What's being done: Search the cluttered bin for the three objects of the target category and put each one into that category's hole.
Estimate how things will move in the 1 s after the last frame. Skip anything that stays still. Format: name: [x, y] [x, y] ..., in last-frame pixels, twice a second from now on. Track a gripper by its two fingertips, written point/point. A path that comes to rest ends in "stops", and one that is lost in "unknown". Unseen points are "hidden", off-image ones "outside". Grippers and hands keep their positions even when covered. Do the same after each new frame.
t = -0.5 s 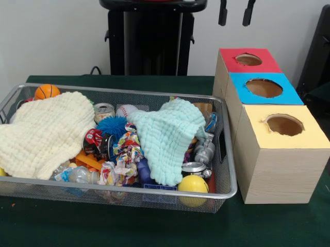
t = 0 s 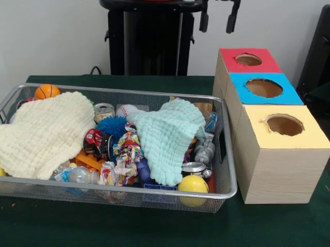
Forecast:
gripper: [225, 32]/[206, 31] [207, 40]/[186, 39] [196, 49]/[175, 48]

